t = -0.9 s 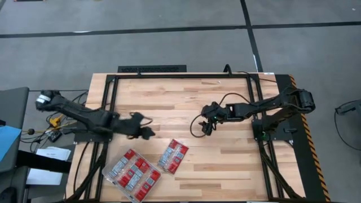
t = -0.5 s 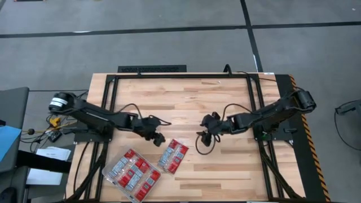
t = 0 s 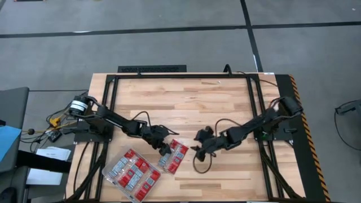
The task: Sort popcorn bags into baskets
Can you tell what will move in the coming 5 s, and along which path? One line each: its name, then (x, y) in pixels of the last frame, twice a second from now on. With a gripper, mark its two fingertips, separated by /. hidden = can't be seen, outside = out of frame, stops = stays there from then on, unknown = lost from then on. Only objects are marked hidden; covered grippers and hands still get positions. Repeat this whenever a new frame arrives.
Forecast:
red and blue popcorn bag: (173, 156) (174, 157) (174, 156) (177, 154) (178, 156) (149, 173) (137, 177) (138, 184) (141, 184) stops
robot's left gripper: (168, 149)/(171, 153) (169, 151)/(172, 155) (170, 151)/(173, 155) (173, 148)/(173, 148) (173, 152)/(173, 152) (147, 166)/(147, 166) (133, 172)/(133, 172) (133, 177)/(133, 177) (135, 179)/(135, 179) (134, 175)/(134, 179) (136, 178)/(136, 178)
robot's right gripper: (191, 147)/(195, 139) (184, 157)/(187, 148) (180, 149)/(183, 141) (179, 146)/(183, 139) (190, 137)/(195, 128) (194, 137)/(199, 128) (194, 143)/(199, 135) stops

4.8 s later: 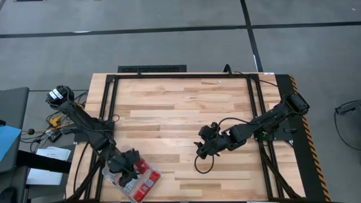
robot's left gripper: (138, 178)/(138, 178) (136, 174)/(136, 174) (136, 178)/(136, 178) (133, 172)/(133, 172) (100, 140)/(100, 140) (111, 150)/(111, 150) (118, 144)/(118, 144) (135, 136)/(134, 136) (138, 134)/(138, 135) (140, 130)/(139, 132) (140, 130)/(140, 131)
robot's right gripper: (194, 143)/(199, 134) (194, 142)/(199, 134) (193, 139)/(198, 132) (186, 134)/(190, 126) (203, 105)/(206, 96) (221, 105)/(222, 98) (238, 92)/(239, 87) (224, 108)/(227, 102) (222, 110)/(225, 104) stops

